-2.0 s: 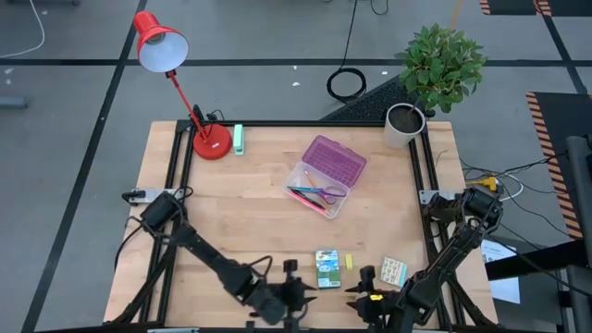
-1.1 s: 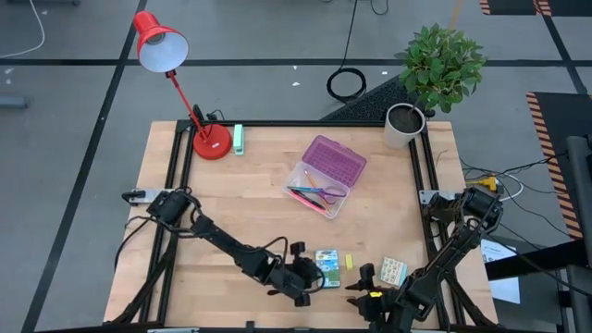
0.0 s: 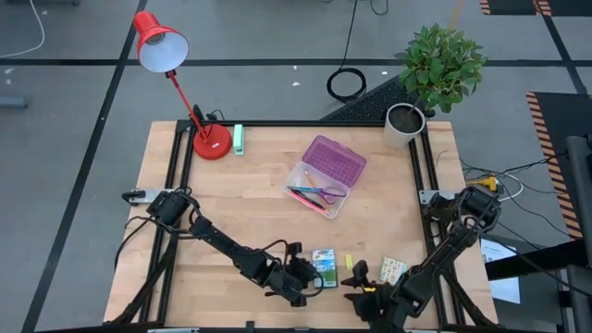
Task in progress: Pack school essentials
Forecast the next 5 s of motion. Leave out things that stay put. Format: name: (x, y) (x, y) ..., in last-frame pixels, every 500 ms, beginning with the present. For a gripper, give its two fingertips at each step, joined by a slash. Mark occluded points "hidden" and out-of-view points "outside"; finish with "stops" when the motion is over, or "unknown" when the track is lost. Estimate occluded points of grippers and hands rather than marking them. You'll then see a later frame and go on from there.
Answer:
crayon box: (324, 268) (323, 268) (323, 268) (324, 268) (324, 268) (324, 269) (323, 272) (322, 275) (321, 272) (315, 249) (311, 215)
robot's left gripper: (315, 271)/(316, 277) (314, 270)/(315, 276) (314, 270)/(314, 276) (313, 269)/(313, 275) (313, 269)/(313, 274) (308, 268)/(308, 274) (301, 262)/(301, 268) (297, 267)/(298, 273) (297, 267)/(297, 273) (282, 247)/(284, 253) (269, 237)/(271, 243)
robot's right gripper: (344, 295)/(341, 283) (341, 287)/(331, 273) (337, 280)/(325, 271) (332, 282)/(321, 273) (330, 280)/(323, 274) (330, 281)/(325, 277) (325, 286)/(321, 280) (324, 288)/(320, 281) (322, 285)/(319, 280) (314, 259)/(314, 254) (308, 208)/(308, 201)

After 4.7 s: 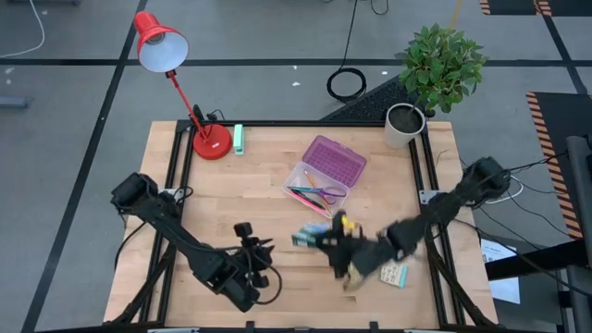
crayon box: (312, 235) (310, 201) (312, 188) (316, 189) (317, 189) (314, 188) (312, 186) (311, 185) (310, 184) (305, 180) (304, 178)
robot's left gripper: (273, 239)/(275, 245) (267, 235)/(269, 241) (268, 234)/(270, 239) (272, 227)/(274, 232) (295, 198)/(299, 212) (301, 171)/(307, 188) (295, 161)/(302, 178) (287, 152)/(296, 168) (287, 155)/(296, 172) (287, 157)/(296, 174) (285, 160)/(293, 177)
robot's right gripper: (312, 242)/(311, 235) (306, 195)/(306, 188) (311, 180)/(311, 175) (317, 185)/(318, 181) (317, 188)/(317, 183) (312, 182)/(312, 177) (313, 165)/(315, 163) (312, 172)/(315, 171) (313, 176)/(316, 176) (311, 179)/(319, 176) (313, 194)/(316, 181)

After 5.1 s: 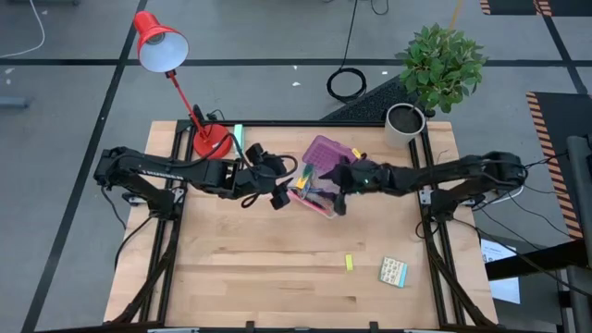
robot's left gripper: (284, 160)/(293, 177) (271, 167)/(282, 181) (266, 172)/(277, 186) (269, 171)/(279, 186) (274, 170)/(284, 185) stops
robot's right gripper: (316, 192)/(318, 178) (310, 193)/(304, 178) (304, 196)/(294, 180) (307, 188)/(298, 175) (308, 186)/(301, 176) (309, 185)/(305, 179) (307, 181)/(303, 175) (299, 180)/(296, 174) (299, 177)/(297, 173) (302, 179)/(299, 175) (305, 185)/(299, 177)

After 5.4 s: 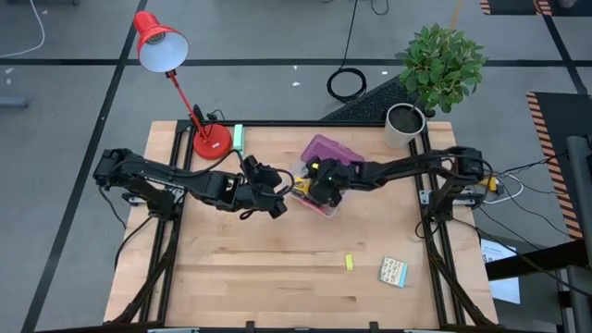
robot's left gripper: (278, 170)/(288, 185) (279, 170)/(288, 185) (280, 169)/(289, 185) (281, 170)/(291, 185) (282, 169)/(291, 185) (282, 169)/(292, 185) (282, 169)/(292, 185) (284, 169)/(293, 184) (284, 169)/(293, 185) (285, 171)/(294, 187) (303, 197)/(308, 216)
robot's right gripper: (310, 187)/(304, 176) (322, 192)/(319, 179) (320, 189)/(320, 186) (320, 188)/(320, 188) (317, 187)/(317, 187) (313, 183)/(313, 183) (313, 186)/(313, 186) (312, 183)/(312, 183) (313, 183)/(313, 183) (322, 191)/(322, 191) (349, 232)/(349, 232)

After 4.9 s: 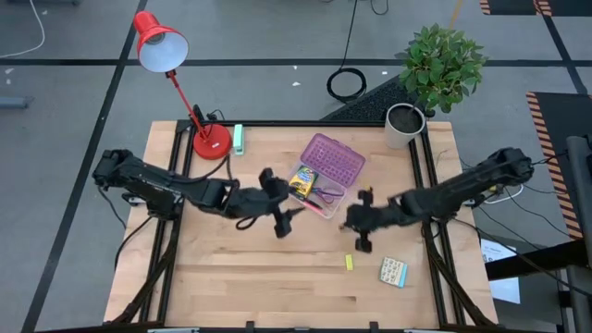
white and teal patterned box: (393, 272) (393, 272) (393, 272) (393, 272) (393, 272) hidden (376, 266) (373, 265) (372, 265) (369, 264) (361, 263)
robot's left gripper: (299, 188)/(305, 206) (300, 220)/(303, 243) (323, 238)/(325, 260) (347, 256)/(344, 276) (356, 253)/(354, 273) (357, 250)/(354, 269) (365, 257)/(362, 276) (364, 258)/(363, 272) (367, 257)/(366, 258) (366, 260)/(366, 262) (358, 258)/(358, 260)
robot's right gripper: (343, 224)/(343, 224) (366, 260)/(366, 260) (385, 282)/(385, 282) (394, 287)/(394, 287) (386, 280)/(386, 280) (391, 269)/(391, 269) (370, 268)/(370, 268) (379, 278)/(379, 278) (390, 280)/(390, 280) (383, 275)/(382, 271) (375, 279)/(374, 275)

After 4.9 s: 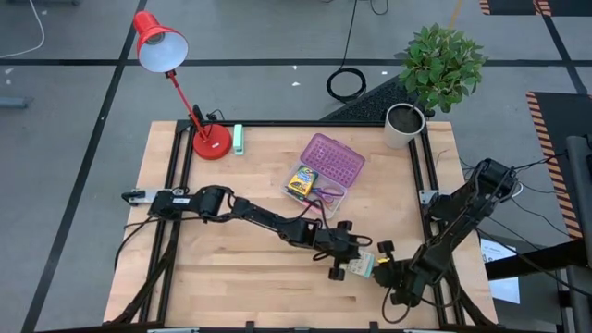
white and teal patterned box: (361, 264) (363, 262) (364, 262) (364, 262) (364, 262) (364, 261) (364, 260) (362, 255) (359, 251) (358, 251) (353, 251)
robot's left gripper: (360, 258)/(360, 259) (356, 259)/(356, 260) (355, 257)/(355, 259) (355, 258)/(355, 259) (355, 258)/(355, 259) (356, 258)/(356, 259) (353, 256)/(352, 259) (357, 255)/(353, 271) (360, 239)/(360, 259) (359, 244)/(359, 249) (352, 247)/(352, 248)
robot's right gripper: (374, 277)/(373, 274) (377, 283)/(373, 274) (377, 276)/(370, 264) (373, 271)/(367, 262) (372, 268)/(369, 264) (371, 267)/(371, 266) (372, 268)/(372, 268) (370, 265)/(369, 265) (369, 256)/(369, 256) (368, 255)/(368, 254) (368, 260)/(363, 245)

